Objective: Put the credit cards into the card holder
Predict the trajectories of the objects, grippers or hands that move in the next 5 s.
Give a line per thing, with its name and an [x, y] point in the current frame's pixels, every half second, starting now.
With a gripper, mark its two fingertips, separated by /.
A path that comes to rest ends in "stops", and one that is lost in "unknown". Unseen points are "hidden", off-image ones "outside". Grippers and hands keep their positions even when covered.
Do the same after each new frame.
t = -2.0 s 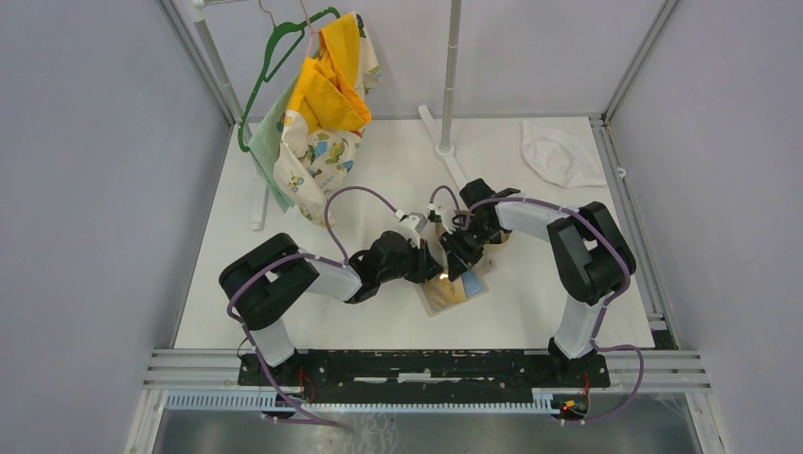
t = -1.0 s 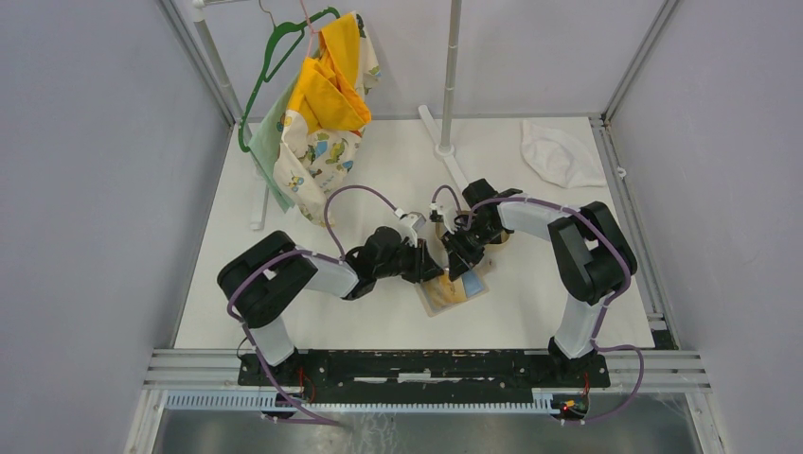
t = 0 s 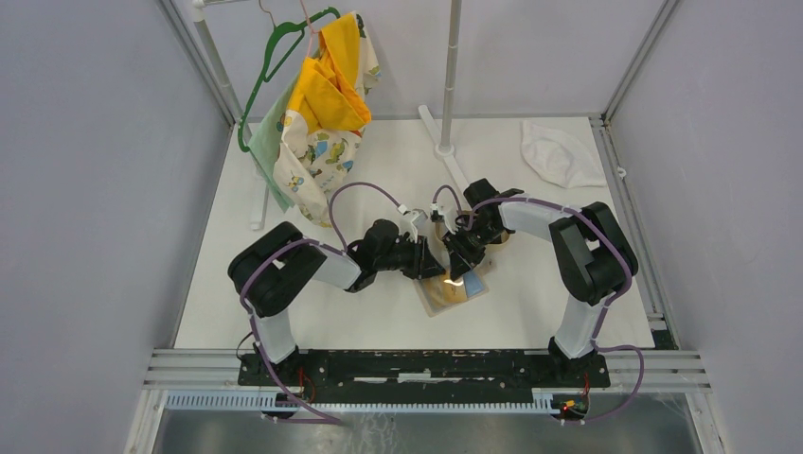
robot's left gripper: [441, 270]/[445, 271] [426, 268]/[430, 270] [424, 278]/[427, 280] [427, 285]/[427, 285] [434, 286]/[434, 286] stops

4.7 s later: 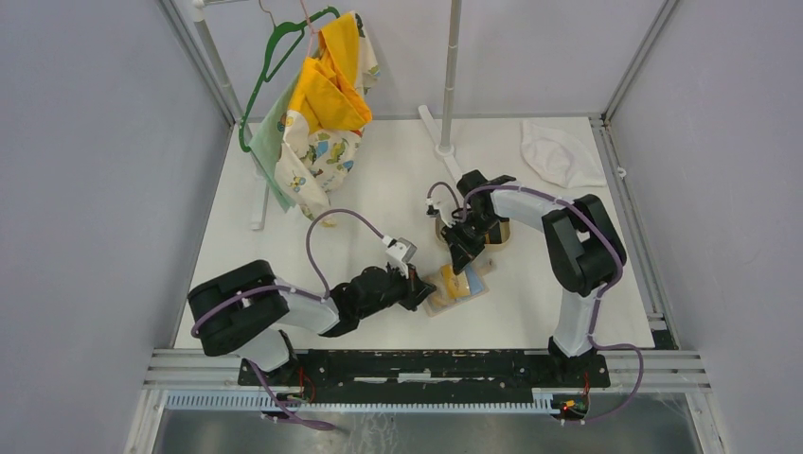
gold credit card: [455, 282] [454, 271] [451, 267] [446, 276] [436, 275] [432, 271] [434, 272] [441, 269] [454, 267] [460, 281] [459, 281]
robot's left gripper: [436, 286]/[436, 286] [427, 276]/[439, 286] [427, 279]/[439, 292] [450, 282]/[450, 282] [439, 284]/[439, 284] [435, 278]/[435, 278] [437, 280]/[437, 280] [437, 280]/[438, 281] [411, 275]/[422, 280] [411, 285]/[420, 288] [409, 290]/[420, 292]
robot's right gripper: [455, 271]/[456, 271] [459, 260]/[459, 260] [452, 264]/[452, 264] [452, 269]/[451, 268] [461, 255]/[458, 212] [446, 273]/[445, 244] [439, 267]/[438, 249] [437, 258]/[437, 258] [454, 249]/[454, 249] [460, 268]/[460, 268] [460, 263]/[460, 263]

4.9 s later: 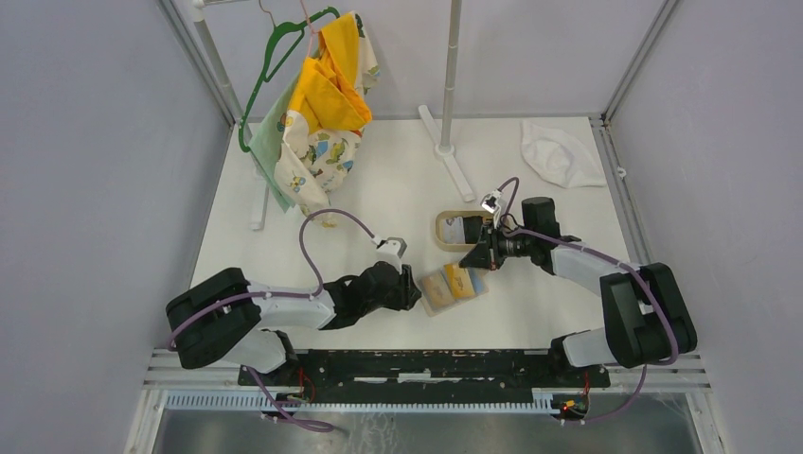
robot's left gripper: [409, 290]/[420, 292] [411, 291]/[421, 293] [415, 291]/[424, 293] [416, 292]/[426, 294] [418, 292]/[428, 294] [422, 290]/[432, 292] [423, 288]/[434, 290] [424, 288]/[434, 290] [425, 288]/[435, 290] stops
robot's right gripper: [460, 263]/[460, 263] [463, 262]/[463, 262] [463, 260]/[463, 260] [463, 262]/[463, 262] [465, 264]/[465, 264] [466, 264]/[466, 264] [465, 273]/[465, 273] [469, 270]/[469, 270] [466, 271]/[466, 271] [463, 274]/[463, 274] [459, 279]/[459, 279]

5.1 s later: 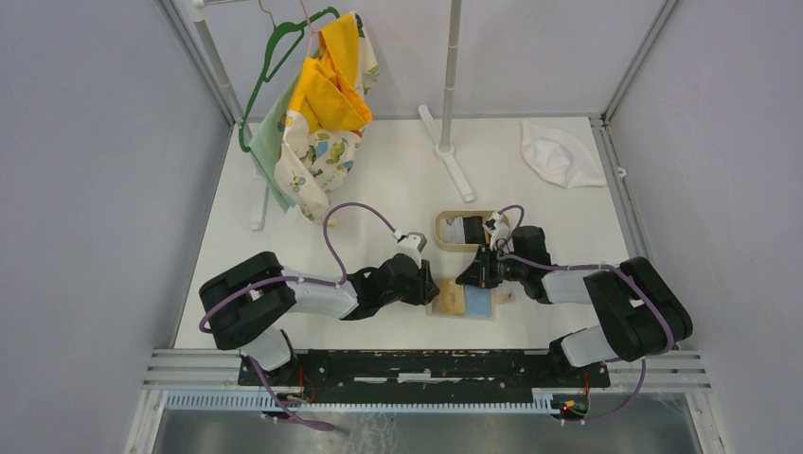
open tan and blue card holder: [463, 299] [463, 299] [463, 299] [463, 299] [463, 299] [464, 291] [465, 287] [464, 288] [462, 288] [454, 295] [446, 302]
gold credit card: [453, 297] hidden hidden hidden hidden [450, 276] [450, 279] [449, 280] [447, 281] [438, 293] [430, 304]
robot's left gripper: [431, 289]/[439, 291] [428, 281]/[439, 284] [480, 299]/[480, 299] [479, 297]/[479, 297] [466, 293]/[474, 295] [458, 289]/[472, 293] [452, 291]/[468, 299] [412, 275]/[431, 280] [415, 279]/[432, 284] [401, 274]/[417, 280] [385, 267]/[404, 280]
robot's right gripper: [456, 280]/[457, 280] [454, 279]/[461, 276] [455, 279]/[461, 276] [454, 279]/[461, 275] [454, 278]/[461, 275] [452, 276]/[465, 269] [459, 270]/[470, 249] [475, 285]/[476, 265] [463, 289]/[464, 269] [440, 296]/[434, 280] [467, 237]/[476, 202]

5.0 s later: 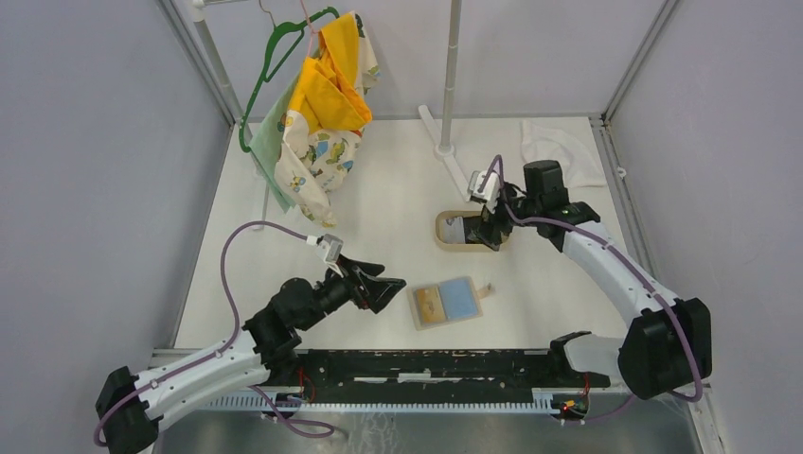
robot's left gripper: [385, 267]/[404, 279] [386, 273]/[405, 284] [386, 274]/[406, 284] [387, 275]/[407, 284] [389, 274]/[408, 283] [389, 275]/[409, 284] [389, 275]/[409, 284] [389, 276]/[409, 285] [389, 276]/[410, 284] [403, 249]/[427, 252] [413, 237]/[430, 239]
robot's right gripper: [468, 236]/[478, 201] [455, 221]/[472, 206] [454, 224]/[469, 220] [451, 227]/[462, 226] [446, 230]/[452, 231] [452, 220]/[465, 219] [461, 226]/[477, 222] [450, 231]/[459, 231] [449, 230]/[461, 229] [453, 229]/[466, 228] [446, 230]/[458, 227]

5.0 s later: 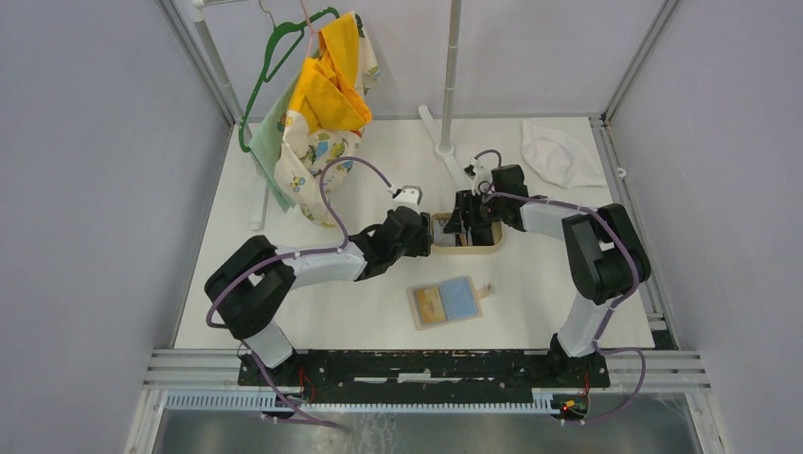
oval beige tray: [465, 233] [463, 236] [460, 239] [464, 239] [471, 237] [477, 236] [483, 234] [489, 231] stops
silver credit card: [445, 232] [441, 232] [437, 232] [440, 232] [448, 232] [455, 232] [462, 233] [468, 233] [474, 232] stops
robot's left gripper: [414, 237]/[430, 239] [418, 242]/[424, 243] [422, 243]/[425, 243] [425, 243]/[430, 244] [434, 243]/[441, 245] [440, 244]/[448, 246] [445, 241]/[455, 244] [452, 238]/[464, 240] [456, 234]/[469, 237] [456, 228]/[470, 231] [458, 224]/[471, 226]
robot's right gripper: [445, 230]/[458, 227] [436, 235]/[442, 235] [429, 238]/[435, 238] [433, 237]/[440, 236] [442, 234]/[450, 234] [445, 237]/[455, 237] [449, 233]/[459, 234] [453, 226]/[464, 228] [463, 225]/[473, 226] [470, 222]/[478, 221] [477, 226]/[485, 225]

